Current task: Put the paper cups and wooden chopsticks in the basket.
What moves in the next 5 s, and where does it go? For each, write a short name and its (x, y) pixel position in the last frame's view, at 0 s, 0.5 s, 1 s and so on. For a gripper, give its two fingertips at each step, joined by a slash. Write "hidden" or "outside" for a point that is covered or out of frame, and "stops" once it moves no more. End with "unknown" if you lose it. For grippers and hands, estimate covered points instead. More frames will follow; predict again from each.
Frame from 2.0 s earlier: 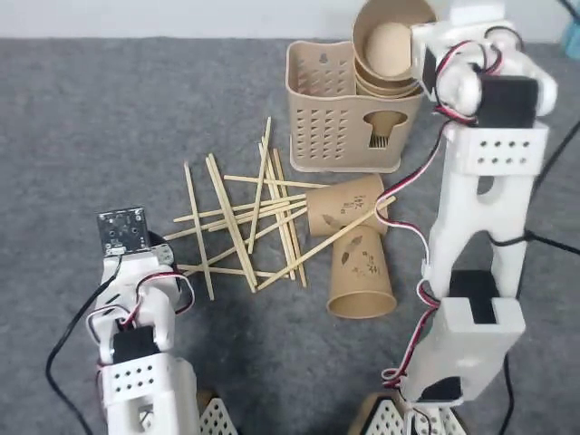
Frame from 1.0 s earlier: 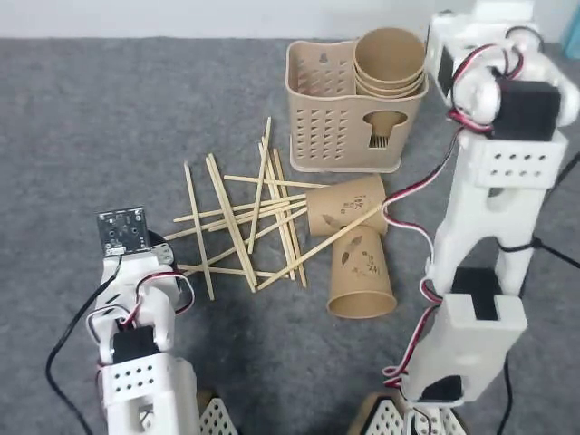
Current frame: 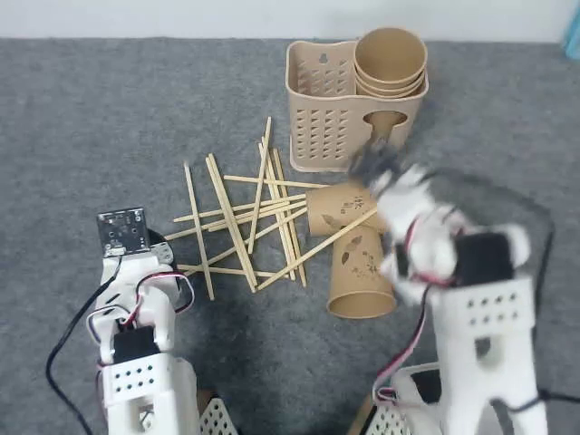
brown paper cup: (361, 272) (361, 272) (362, 274) (370, 286) (389, 265) (413, 181) (443, 51) (400, 31) (394, 48) (389, 65) (389, 65)
wooden chopstick: (326, 243) (326, 243) (327, 245) (331, 259) (333, 273) stops
right gripper: (396, 247)/(418, 234) (377, 315)/(390, 296) (378, 310)/(388, 297) (394, 300)/(401, 293) (415, 265)/(423, 260) (441, 177)/(450, 178) (478, 58)/(488, 61) (432, 31)/(442, 32) (430, 42)/(447, 43) (429, 53)/(451, 53) (422, 64)/(442, 64)

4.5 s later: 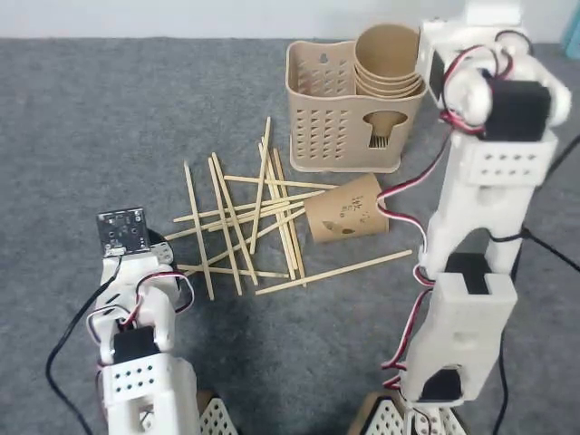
brown paper cup: (348, 209) (348, 209) (348, 209) (348, 209) (348, 209) (348, 209) (348, 209) (348, 209) (342, 210) (314, 213) (287, 216)
right gripper: (429, 53)/(451, 53) (422, 64)/(442, 64) (415, 75)/(433, 75) (409, 83)/(424, 83) (409, 82)/(424, 82) (417, 120)/(433, 118) (414, 195)/(433, 192) (387, 217)/(405, 210) (371, 207)/(390, 201) (325, 219)/(343, 210) (279, 231)/(296, 219)

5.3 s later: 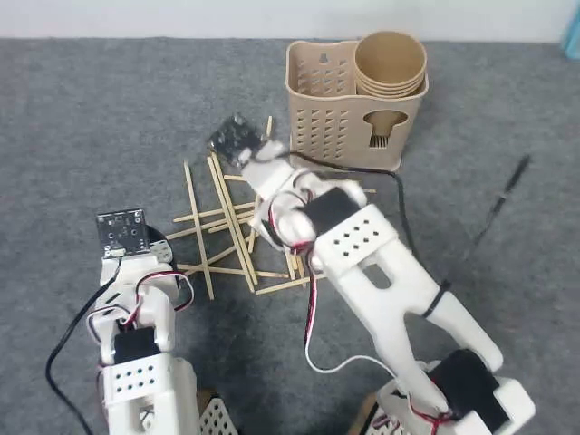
brown paper cup: hidden (287, 213) (287, 213) (289, 225) (336, 128) (383, 31) (387, 40) (389, 45) (389, 50) (390, 57) (391, 63)
right gripper: (272, 222)/(289, 209) (313, 190)/(332, 179) (308, 208)/(327, 198) (314, 216)/(322, 211) (368, 114)/(377, 111) (422, 13)/(433, 10) (420, 36)/(431, 35) (424, 34)/(444, 33) (434, 44)/(458, 43) (445, 73)/(465, 73) (447, 89)/(464, 90)

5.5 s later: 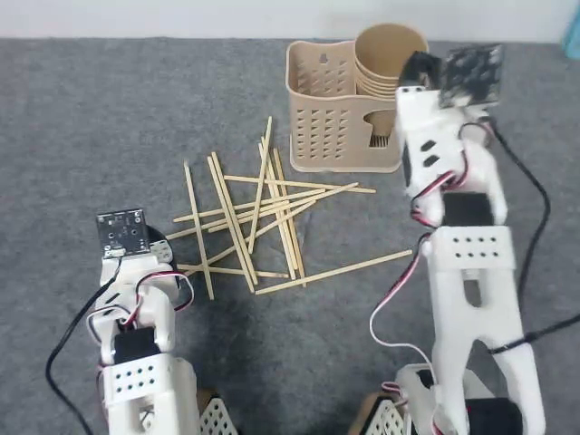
wooden chopstick: (333, 273) (333, 273) (333, 273) (333, 273) (333, 273) (333, 273) (334, 273) (341, 281) (356, 271) hidden (340, 191)
left gripper: (140, 228)/(149, 227) (140, 228)/(149, 227) (140, 228)/(149, 227) (126, 230)/(135, 227) (109, 231)/(126, 224) (101, 233)/(123, 221) stops
right gripper: (415, 53)/(425, 53) (388, 53)/(397, 52) (401, 54)/(411, 53) (332, 239)/(335, 225) (288, 309)/(288, 288) (272, 303)/(271, 282) (271, 299)/(270, 287) (272, 295)/(272, 287) (283, 271)/(285, 263) (313, 215)/(322, 209) (341, 146)/(354, 146)

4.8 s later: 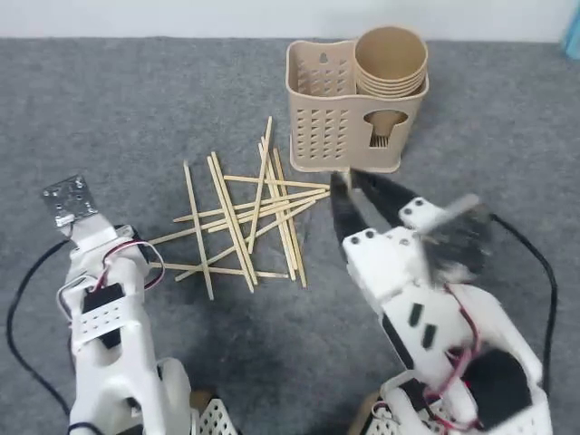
wooden chopstick: hidden (331, 165) (326, 96) (333, 36) (329, 31) (332, 71) (332, 92) stops
left gripper: (101, 237)/(122, 226) (101, 237)/(122, 226) (101, 237)/(122, 226) (101, 237)/(122, 226) (101, 237)/(122, 226) (101, 237)/(122, 226) (101, 237)/(122, 226) (101, 237)/(122, 226) (105, 229)/(127, 219) (127, 205)/(150, 197) (158, 184)/(180, 177)
right gripper: (336, 173)/(349, 169) (341, 101)/(356, 104) (349, 33)/(366, 35) (367, 0)/(382, 0) outside (337, 1)/(353, 0) (364, 34)/(390, 35) (437, 193)/(464, 195) (434, 270)/(456, 274) (420, 293)/(440, 297) (419, 295)/(439, 298)

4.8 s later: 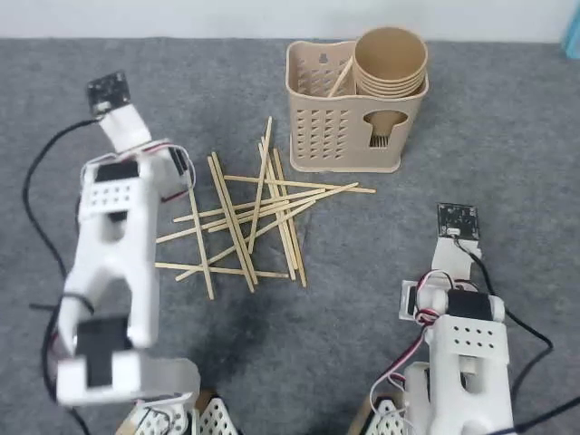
wooden chopstick: (199, 231) (199, 231) (199, 233) (203, 229) (210, 218) (254, 98) (298, 20) (308, 52) (312, 99) (335, 108) (341, 109)
left gripper: (152, 187)/(175, 179) (168, 180)/(187, 174) (180, 178)/(193, 174) (188, 166)/(197, 164) (198, 142)/(207, 141) (230, 11)/(240, 10) (274, 0)/(284, 0) (287, 10)/(306, 10) (271, 6)/(301, 6) (181, 59)/(210, 49) (182, 150)/(205, 138)

